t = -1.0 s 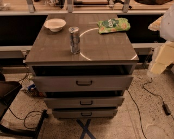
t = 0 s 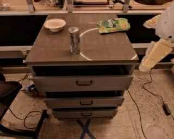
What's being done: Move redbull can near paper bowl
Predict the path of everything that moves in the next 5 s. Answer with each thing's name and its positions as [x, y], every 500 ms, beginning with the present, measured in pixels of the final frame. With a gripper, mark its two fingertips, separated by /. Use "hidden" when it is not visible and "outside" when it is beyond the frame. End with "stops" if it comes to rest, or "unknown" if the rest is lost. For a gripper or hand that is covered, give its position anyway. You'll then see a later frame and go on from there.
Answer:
robot gripper with cream fingers: [142, 68]/[144, 25] [127, 60]/[135, 20] [114, 47]/[127, 11] [107, 45]/[121, 12] [101, 42]/[114, 14] [93, 41]/[105, 16] [86, 43]/[99, 22] [80, 45]/[91, 26] [73, 44]/[82, 29] [68, 41]/[74, 32] [68, 40]/[73, 32]

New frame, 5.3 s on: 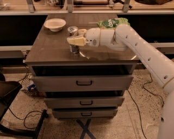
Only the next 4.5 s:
silver and blue Red Bull can: [74, 40] [70, 29] [69, 18] [70, 11] [72, 10] [73, 10] [74, 10] [75, 12] [75, 14] [75, 16]
robot gripper with cream fingers: [68, 40]/[72, 33] [65, 29]/[69, 22] [64, 19]/[68, 12] [65, 11]/[69, 5] [66, 10]/[70, 4] [67, 8]/[72, 3] [68, 9]/[73, 4] [70, 10]/[74, 6] [70, 12]/[74, 8] [69, 13]/[74, 9]

